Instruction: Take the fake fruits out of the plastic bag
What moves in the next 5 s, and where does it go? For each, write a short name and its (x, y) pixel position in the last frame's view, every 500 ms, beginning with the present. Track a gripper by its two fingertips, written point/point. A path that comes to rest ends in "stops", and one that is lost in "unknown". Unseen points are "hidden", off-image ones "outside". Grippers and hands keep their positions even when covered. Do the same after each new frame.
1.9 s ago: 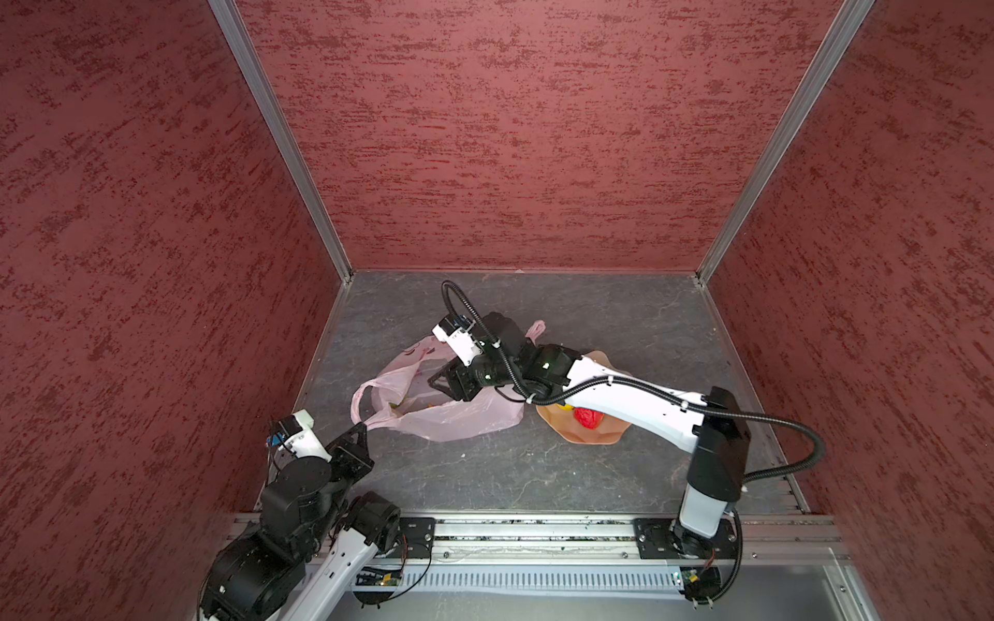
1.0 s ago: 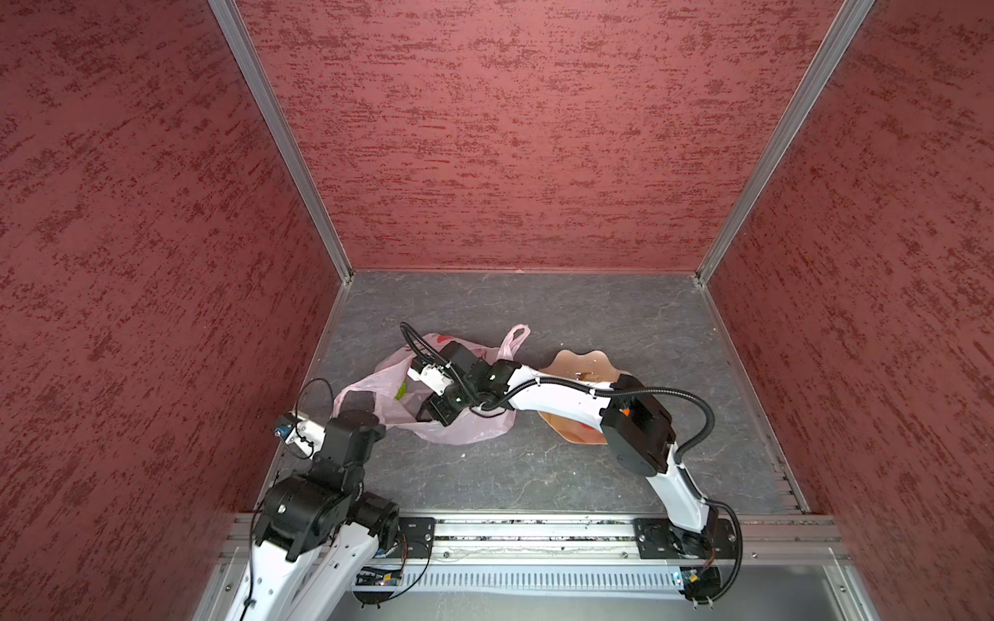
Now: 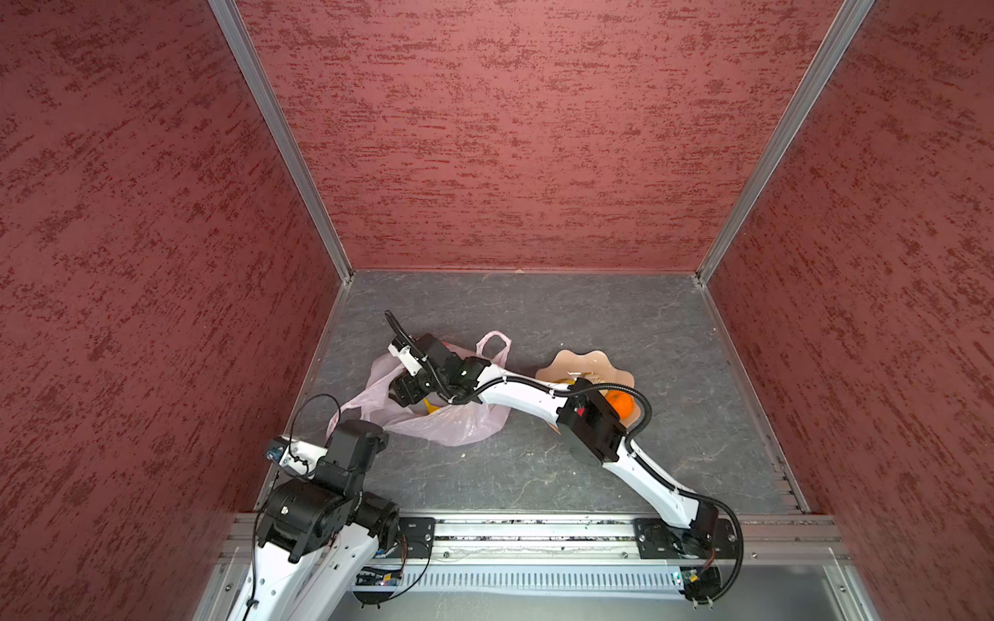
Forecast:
pink plastic bag: (435, 394) (436, 394) (436, 393) (438, 390) (437, 388) (435, 387) (433, 388) (436, 388) (438, 387) (447, 384) (464, 376)
yellow banana: (440, 408) (440, 408) (438, 407) (437, 405) (435, 405) (433, 404) (433, 404) (433, 403) (433, 401) hidden (471, 387)
robot's left gripper: (338, 447)/(339, 447) (342, 450)/(342, 450) (345, 450)/(346, 450) (362, 450)/(362, 449) (371, 452)/(372, 451) (373, 451)/(373, 450) (367, 447)/(367, 447) (365, 448)/(365, 447) (371, 447)/(371, 446) (385, 436)/(386, 435) (407, 431)/(407, 431)
robot's right gripper: (386, 390)/(406, 375) (393, 381)/(413, 371) (392, 375)/(411, 368) (390, 376)/(410, 370) (386, 379)/(405, 374) (389, 377)/(398, 375) (398, 384)/(403, 383) (398, 378)/(402, 377) (418, 378)/(421, 377) (453, 370)/(456, 369) (480, 361)/(484, 360)

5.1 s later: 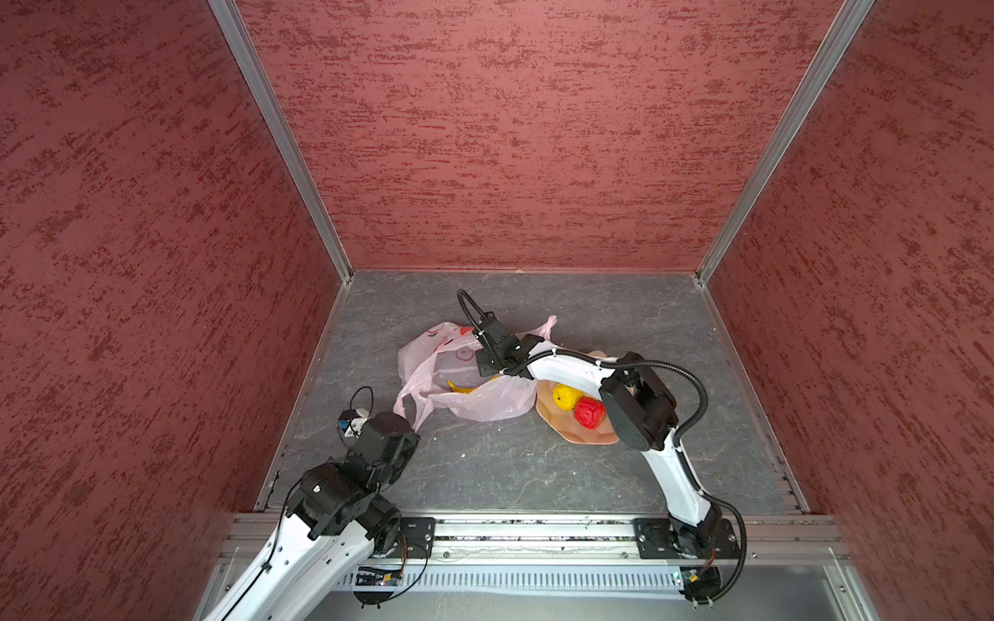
round green fruit: hidden hidden hidden hidden hidden hidden hidden hidden hidden (441, 364) (446, 338)
robot's left gripper: (412, 431)/(412, 431) (412, 423)/(413, 422) (411, 408)/(411, 407) (403, 411)/(404, 411) (407, 420)/(408, 420) (413, 422)/(414, 422) (413, 422)/(414, 422) (406, 418)/(406, 418) (393, 416)/(393, 416) (387, 419)/(387, 418) (397, 403)/(397, 402)
robot's right gripper: (487, 357)/(490, 356) (492, 354)/(500, 351) (462, 356)/(475, 350) (430, 353)/(447, 345) (414, 353)/(437, 345) (412, 359)/(434, 351) (415, 357)/(429, 353) (417, 360)/(432, 356) (425, 364)/(440, 359) (436, 367)/(452, 361) (436, 339)/(452, 331)

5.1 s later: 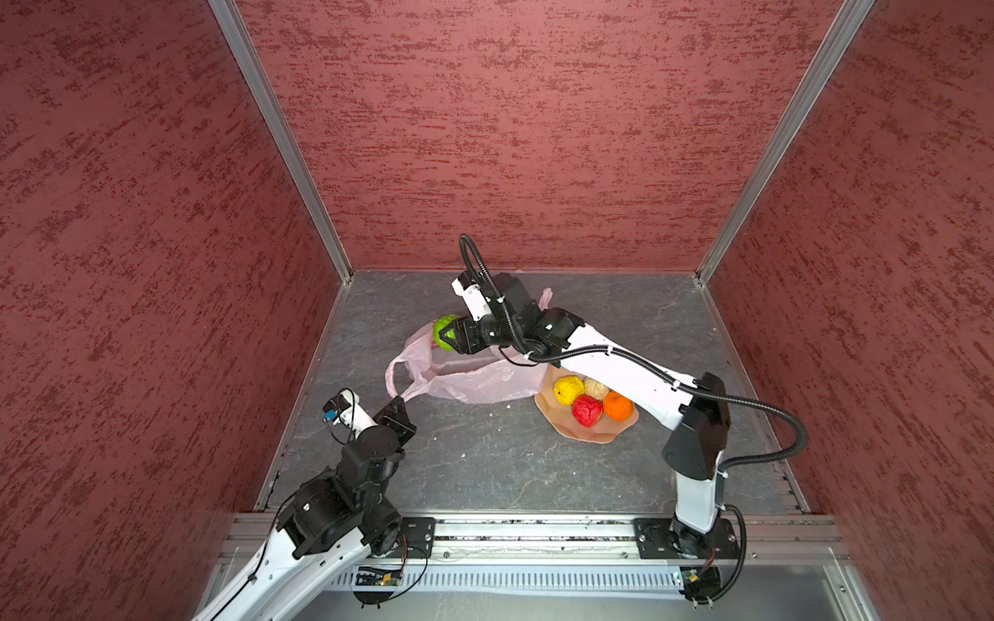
pink plastic bag: (472, 360) (475, 359) (478, 357) (480, 356) (478, 356) (475, 358) (468, 362) (461, 366) (453, 371) (448, 375) (447, 377)
round green fruit: (447, 332) hidden hidden hidden hidden hidden hidden hidden (582, 363) stops
robot's left gripper: (401, 399)/(401, 398) (409, 385)/(409, 385) (410, 379)/(411, 379) (409, 379)/(409, 378) (407, 381)/(407, 380) (404, 383)/(404, 382) (404, 383)/(404, 383) (395, 393)/(395, 393) (356, 412)/(356, 412) (371, 409)/(371, 409) (379, 415)/(379, 415)
robot's right gripper: (440, 335)/(458, 326) (518, 311)/(539, 305) (584, 350)/(605, 349) (580, 351)/(600, 350) (574, 356)/(593, 355) (574, 361)/(592, 360) (571, 362)/(595, 361) (576, 355)/(605, 354) (568, 320)/(600, 317) (459, 314)/(480, 305) (459, 377)/(470, 371)

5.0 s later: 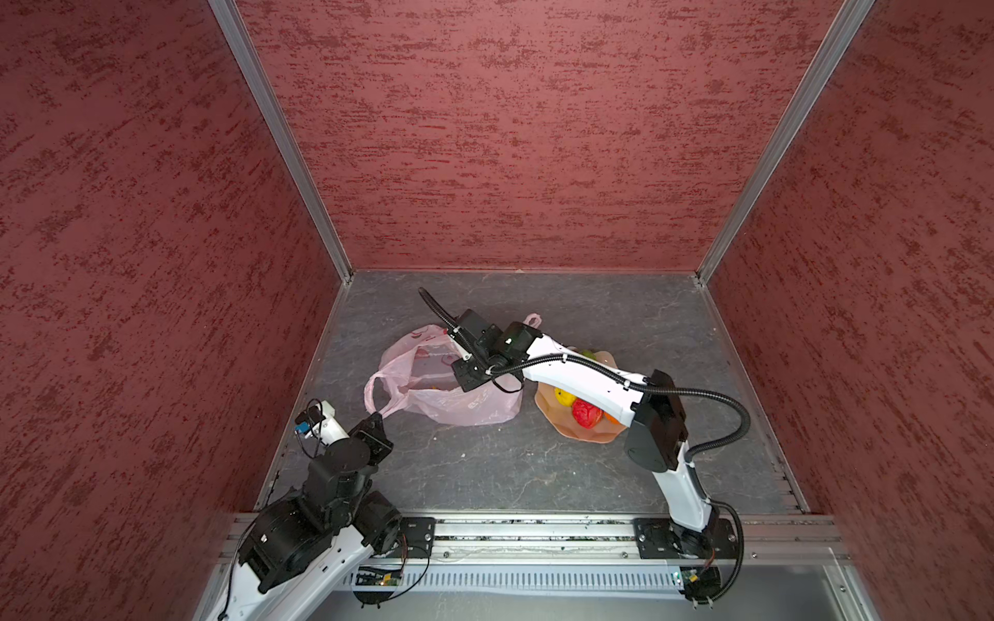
robot's left gripper: (379, 415)/(379, 415) (392, 429)/(392, 429) (403, 443)/(403, 443) (406, 450)/(407, 449) (410, 452)/(410, 452) (413, 451)/(413, 451) (412, 447)/(412, 447) stops
robot's right gripper: (459, 377)/(470, 371) (494, 421)/(504, 415) (491, 417)/(509, 407) (467, 388)/(494, 373) (476, 386)/(497, 372) (490, 374)/(494, 371) (488, 358)/(490, 357) (456, 360)/(482, 344) (465, 359)/(486, 346) (477, 343)/(482, 340) (465, 349)/(478, 340)

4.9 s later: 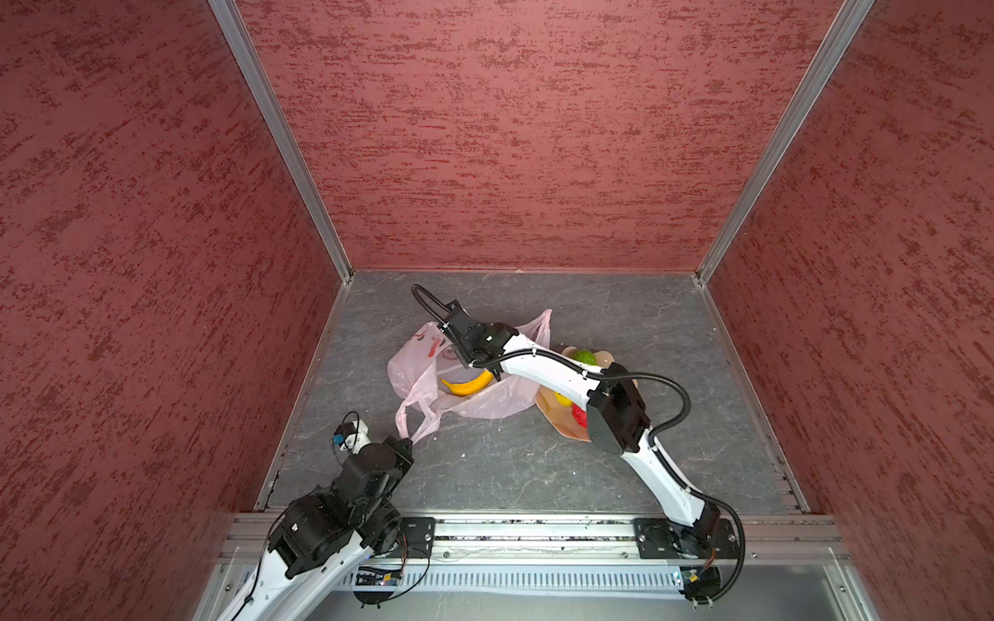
yellow banana: (466, 385) (463, 388) (464, 388) (464, 388) (464, 388) (466, 388) (469, 387) (472, 385) (471, 379) (469, 373) (457, 353)
robot's left gripper: (410, 443)/(410, 442) (408, 447)/(409, 447) (404, 457)/(405, 456) (404, 456)/(404, 456) (408, 457)/(408, 457) (412, 457)/(412, 457) (412, 457)/(412, 457) (409, 455)/(409, 455) (395, 446)/(396, 446) (388, 423)/(389, 423) (396, 418)/(397, 418)
robot's right gripper: (468, 344)/(481, 335) (469, 399)/(480, 390) (477, 419)/(487, 410) (463, 384)/(472, 374) (465, 388)/(474, 375) (462, 392)/(473, 375) (459, 393)/(467, 377) (457, 390)/(462, 382) (455, 388)/(459, 380) (452, 377)/(457, 369) (437, 355)/(443, 347)

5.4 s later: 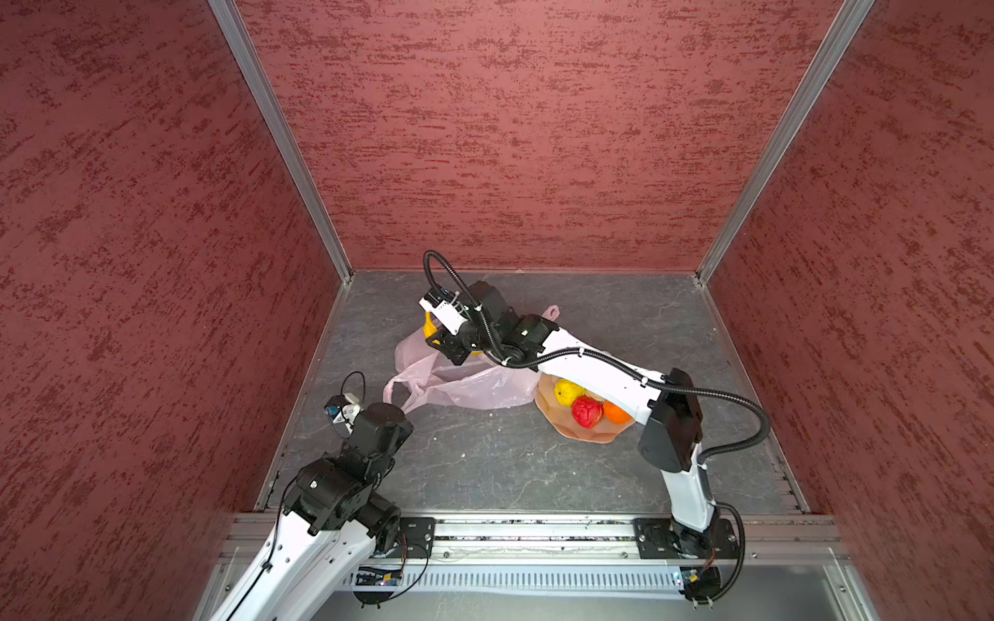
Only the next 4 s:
pink plastic bag: (466, 365) (466, 363) (457, 365) (448, 371) (440, 373) stops
yellow banana: (449, 338) (468, 312) (523, 315) (563, 361) (579, 385) (573, 400) (569, 408) (569, 412) (571, 417)
robot's left gripper: (397, 416)/(397, 416) (396, 408)/(396, 408) (368, 392)/(368, 392) (355, 400)/(356, 400) (344, 404)/(344, 404) stops
robot's right gripper: (427, 341)/(433, 333) (424, 293)/(433, 287) (496, 301)/(506, 297) (536, 344)/(545, 342) (546, 351)/(555, 351) (541, 368)/(551, 368) (538, 377)/(547, 377) (539, 383)/(548, 383) (537, 387)/(551, 387)

